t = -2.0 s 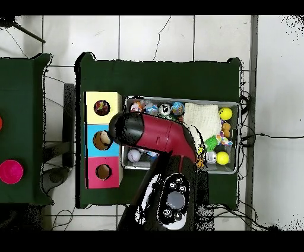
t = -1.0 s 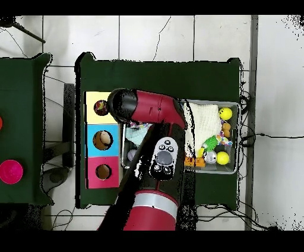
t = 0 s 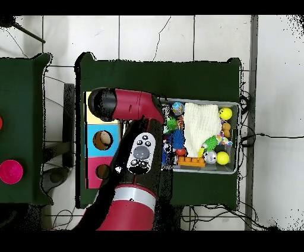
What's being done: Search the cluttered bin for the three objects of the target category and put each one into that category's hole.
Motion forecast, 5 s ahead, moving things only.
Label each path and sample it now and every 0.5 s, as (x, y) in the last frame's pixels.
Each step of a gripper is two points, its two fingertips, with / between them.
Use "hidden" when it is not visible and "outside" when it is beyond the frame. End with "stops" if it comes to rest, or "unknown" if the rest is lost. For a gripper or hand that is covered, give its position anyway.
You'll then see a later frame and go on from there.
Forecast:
gripper: (127, 105)/(133, 113) (127, 107)/(133, 115) (132, 112)/(137, 120) (137, 116)/(142, 123) (142, 120)/(142, 120) (141, 120)/(141, 120) (135, 120)/(135, 120) (131, 116)/(131, 116) (124, 116)/(124, 116) (103, 115)/(103, 115) (91, 118)/(91, 118)

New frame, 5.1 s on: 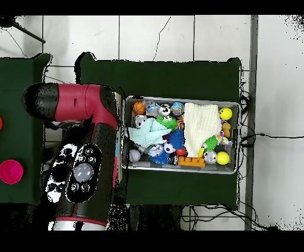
gripper: (92, 119)/(92, 119) (97, 112)/(97, 112) (99, 111)/(99, 111) (103, 107)/(103, 107) (103, 107)/(104, 108) (103, 107)/(103, 107) (103, 107)/(103, 107) (103, 106)/(103, 106) (102, 111)/(102, 111) (105, 108)/(105, 108) (105, 106)/(106, 107)

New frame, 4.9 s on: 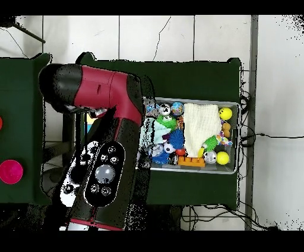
polka-dot cloth: hidden (131, 105) (130, 105) hidden hidden (132, 100) (132, 101) (132, 103) (136, 107) stops
gripper: (105, 106)/(105, 106) (103, 103)/(108, 112) (98, 104)/(104, 113) (109, 101)/(114, 111) (125, 94)/(130, 104) (129, 88)/(134, 97) (125, 87)/(130, 95) (127, 84)/(132, 92) (137, 88)/(142, 97) (143, 96)/(143, 96) (134, 96)/(134, 96)

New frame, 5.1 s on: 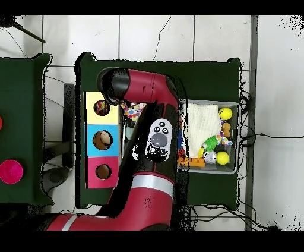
gripper: (134, 96)/(134, 96) (132, 96)/(137, 104) (137, 98)/(142, 106) (140, 108)/(140, 108) (137, 107)/(137, 107) (125, 108)/(125, 108) (112, 103)/(112, 103) (98, 107)/(98, 107) (98, 103)/(98, 103) (105, 96)/(105, 96) (122, 90)/(122, 90)

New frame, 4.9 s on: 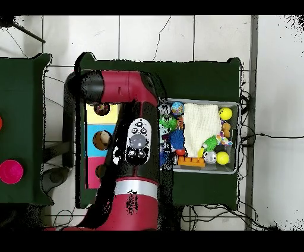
gripper: (118, 91)/(118, 91) (127, 96)/(127, 96) (118, 101)/(118, 101) (110, 108)/(110, 108) (107, 109)/(107, 109) (106, 109)/(106, 109) (105, 109)/(105, 109) (105, 107)/(105, 107) (104, 106)/(104, 106) (103, 108)/(103, 108) (103, 113)/(103, 113)

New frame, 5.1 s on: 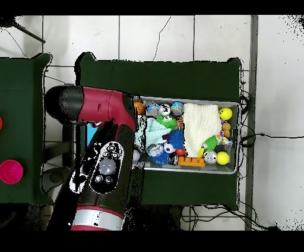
gripper: (102, 113)/(106, 120) (104, 110)/(110, 119) (105, 110)/(110, 119) (108, 116)/(108, 116) (107, 110)/(107, 110) (102, 98)/(102, 98) (103, 93)/(103, 93) (110, 79)/(110, 79) (112, 86)/(112, 86) (112, 102)/(112, 102) (104, 106)/(104, 106)

